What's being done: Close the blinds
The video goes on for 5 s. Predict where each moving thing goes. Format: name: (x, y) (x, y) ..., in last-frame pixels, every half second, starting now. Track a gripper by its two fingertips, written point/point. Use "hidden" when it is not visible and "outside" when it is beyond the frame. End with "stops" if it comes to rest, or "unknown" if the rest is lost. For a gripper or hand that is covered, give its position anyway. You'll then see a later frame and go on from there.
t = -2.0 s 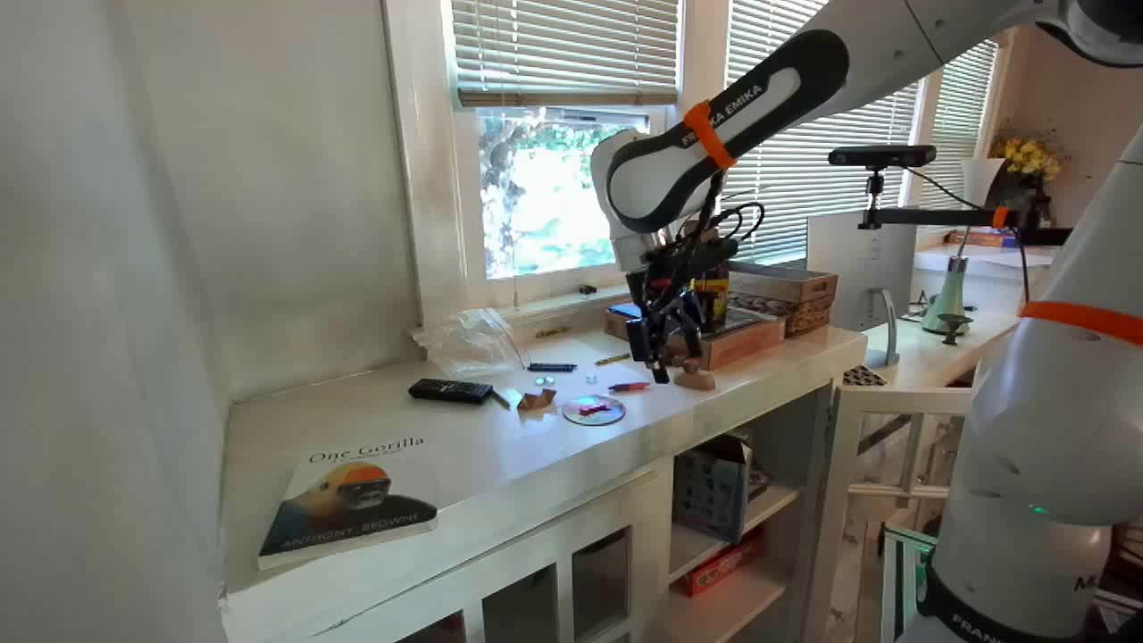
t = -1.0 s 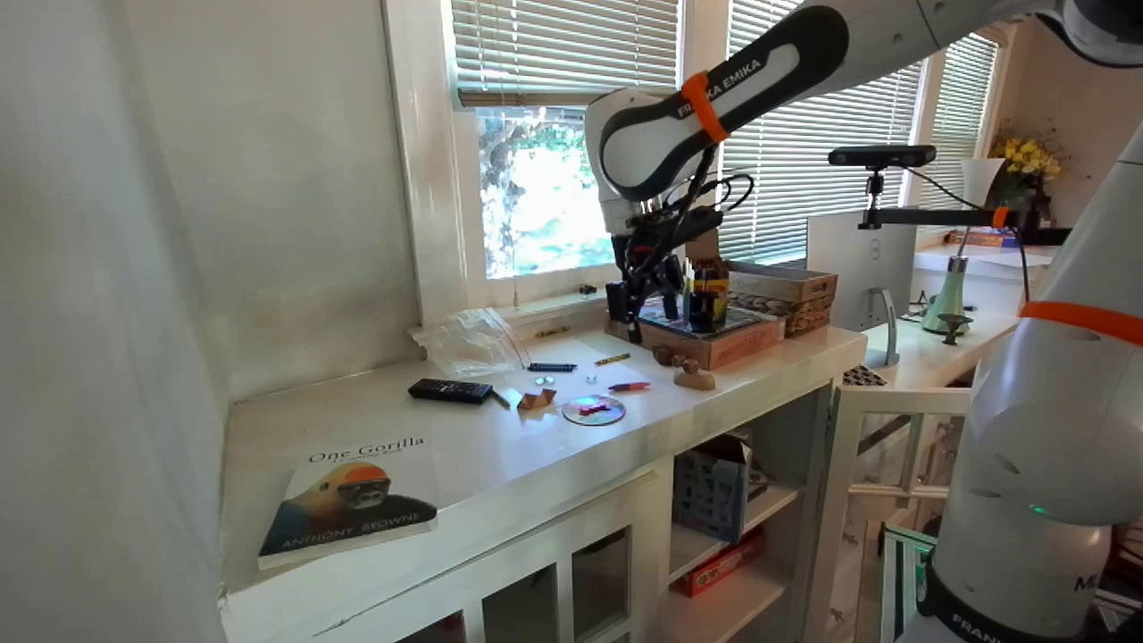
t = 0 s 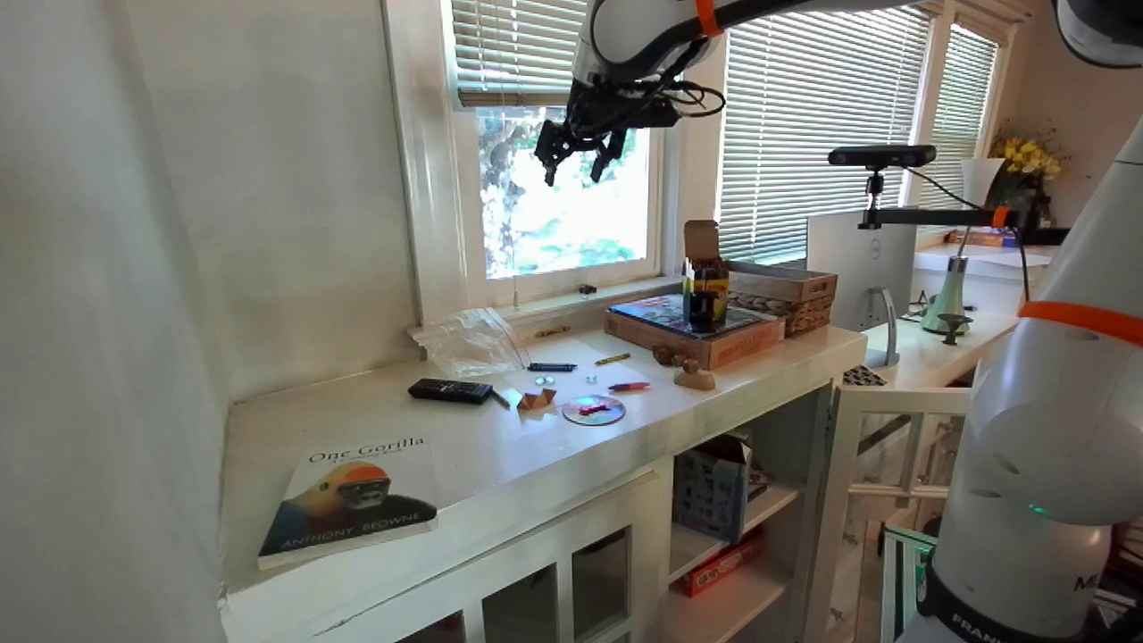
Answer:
gripper: (593, 179)/(551, 184) (569, 126)/(529, 132) (565, 126)/(526, 131) (565, 125)/(526, 130) (555, 116)/(517, 120) (546, 114)/(508, 118) (526, 118)/(506, 120) (521, 121)/(503, 123) (513, 122)/(492, 123) (519, 117)/(497, 118) (512, 123)/(488, 124)

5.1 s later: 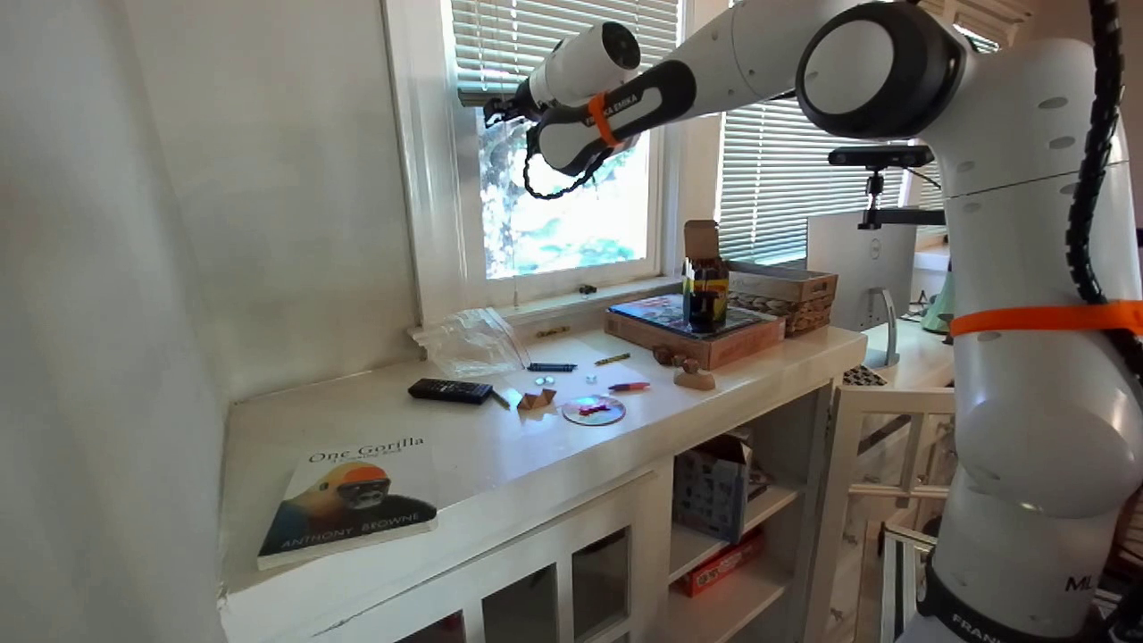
white window blinds: (566, 52) (566, 52) (566, 52) (566, 52) (566, 52) (566, 47) (566, 47) (566, 56) (565, 75) (565, 92) (566, 107)
thin white pull cord: (514, 154) (514, 154) (514, 154) (514, 154) (524, 154) (570, 150) (598, 141) (595, 131) (585, 96) (565, 89) (542, 92)
gripper: (510, 124)/(487, 124) (501, 125)/(490, 125) (498, 124)/(497, 124) (498, 127)/(497, 127) (511, 126)/(511, 126) (557, 119)/(557, 119) (631, 123)/(630, 123) (597, 95)/(596, 95) (573, 39)/(572, 40) (551, 6)/(549, 7) (559, 36)/(537, 46)

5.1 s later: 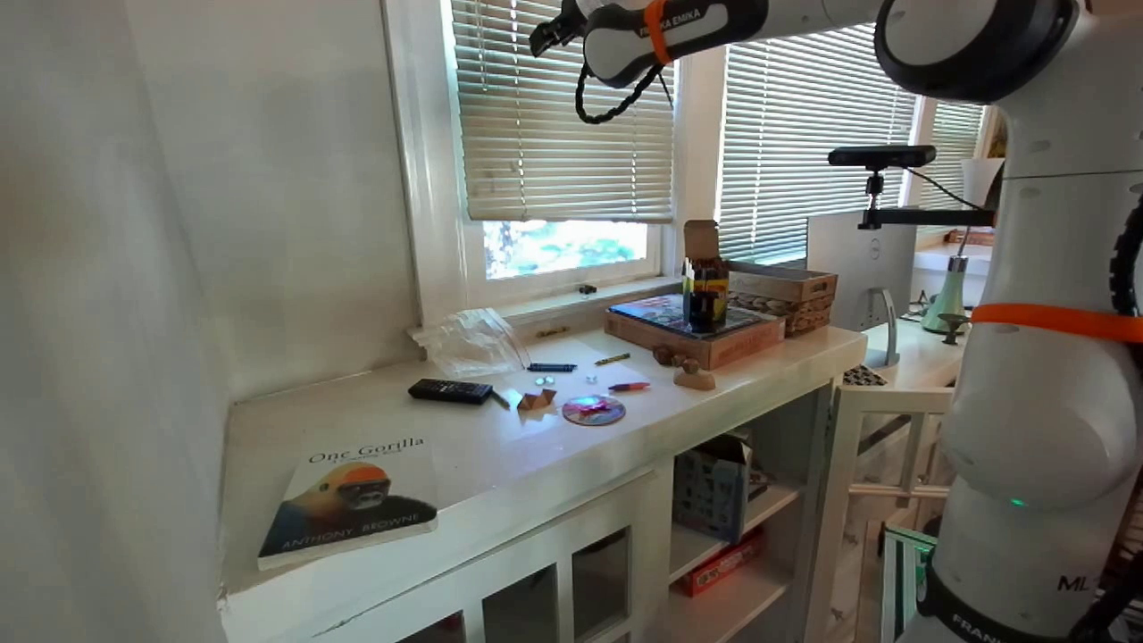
gripper: (561, 40)/(536, 52) (560, 79)/(524, 90) (556, 118)/(520, 124) (555, 124)/(519, 128) (552, 124)/(516, 129) (546, 131)/(510, 136) (535, 131)/(499, 135) (527, 127)/(491, 130) (517, 131)/(480, 132) stops

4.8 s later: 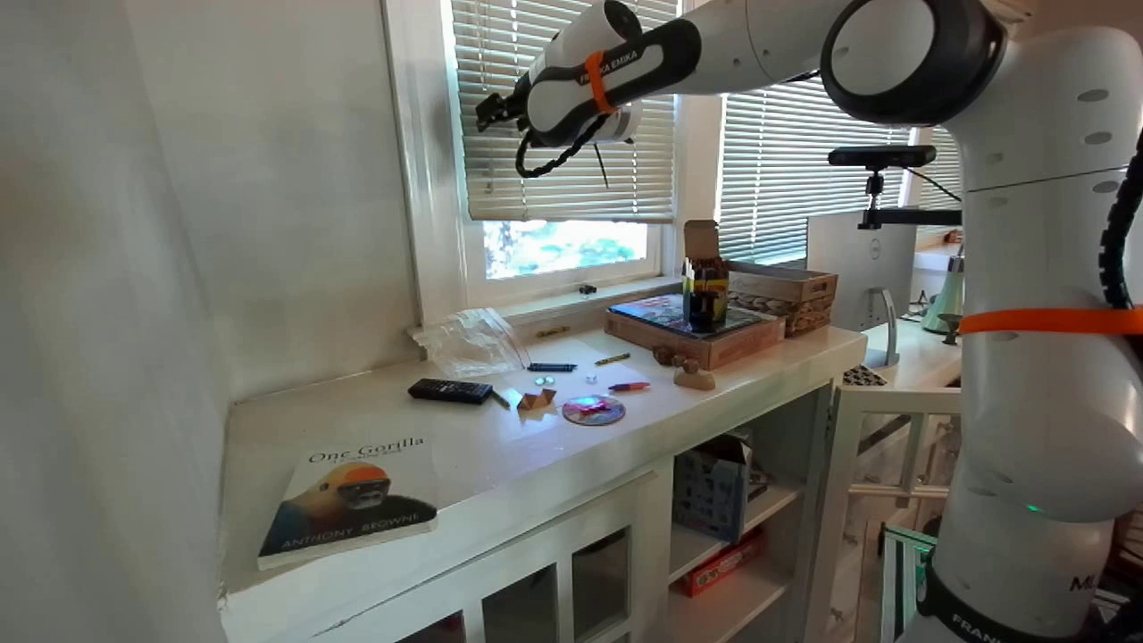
thin white pull cord: (518, 91) (518, 91) (517, 91) (514, 91) (513, 91) (518, 91) (539, 90) (560, 90) (578, 89) (590, 93) (577, 71)
gripper: (518, 126)/(481, 128) (518, 125)/(482, 126) (524, 126)/(488, 127) (510, 128)/(491, 129) (498, 129)/(497, 129) (504, 131)/(503, 131) (514, 130)/(513, 130) (556, 123)/(555, 123) (592, 110)/(591, 110) (605, 125)/(604, 125) (583, 71)/(583, 72)

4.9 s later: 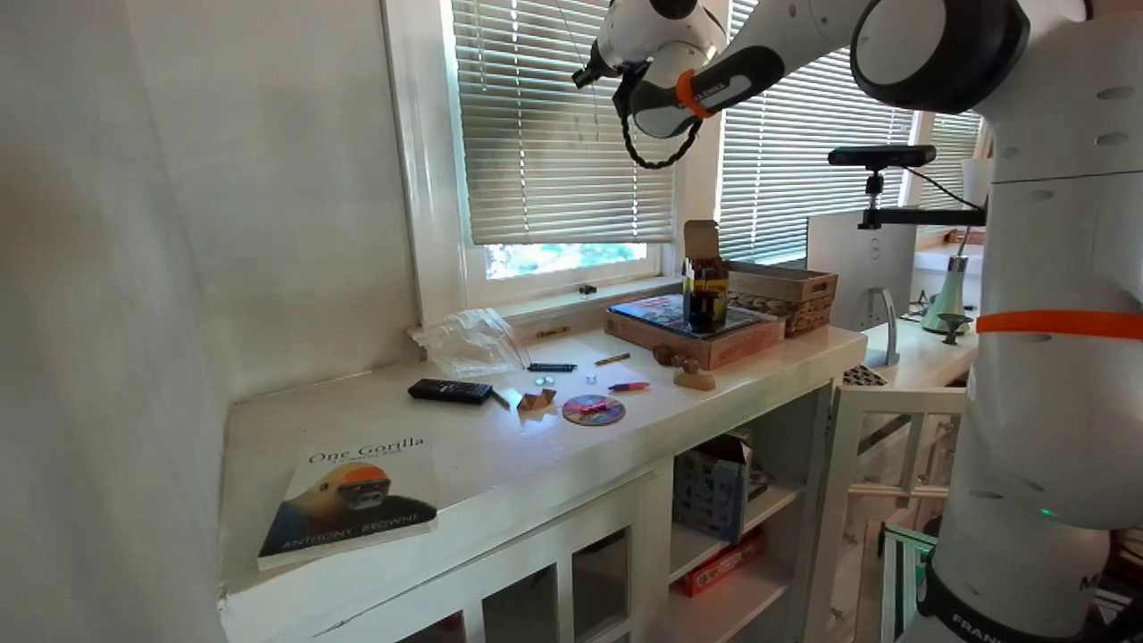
gripper: (587, 80)/(587, 81) (571, 37)/(570, 37) (582, 55)/(581, 56) (598, 71)/(598, 72) (599, 73)/(599, 74) (608, 76)/(608, 77) (598, 54)/(598, 54) (590, 35)/(589, 35) (584, 21)/(584, 21) (587, 34)/(587, 35) (595, 42)/(594, 43)

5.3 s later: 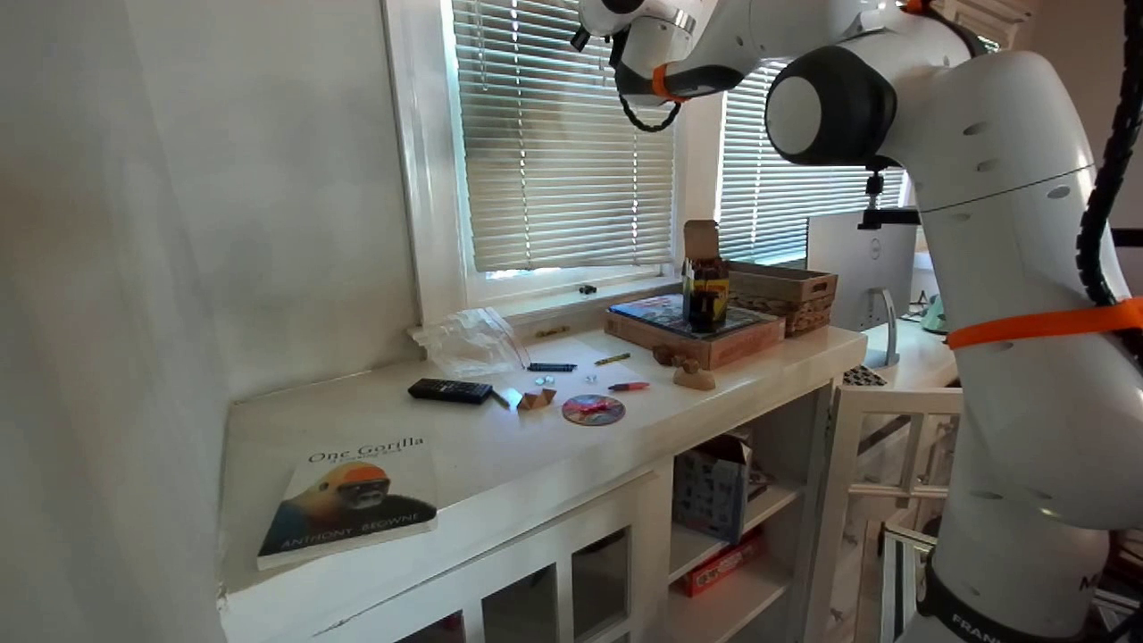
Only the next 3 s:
thin white pull cord: (579, 54) (566, 55) (542, 62) (527, 64) (517, 64) stops
gripper: (591, 23)/(590, 25) (591, 13)/(574, 35) (571, 39)/(537, 64) (564, 78)/(526, 87) (560, 123)/(520, 119) (580, 161)/(539, 150) (598, 174)/(557, 163)

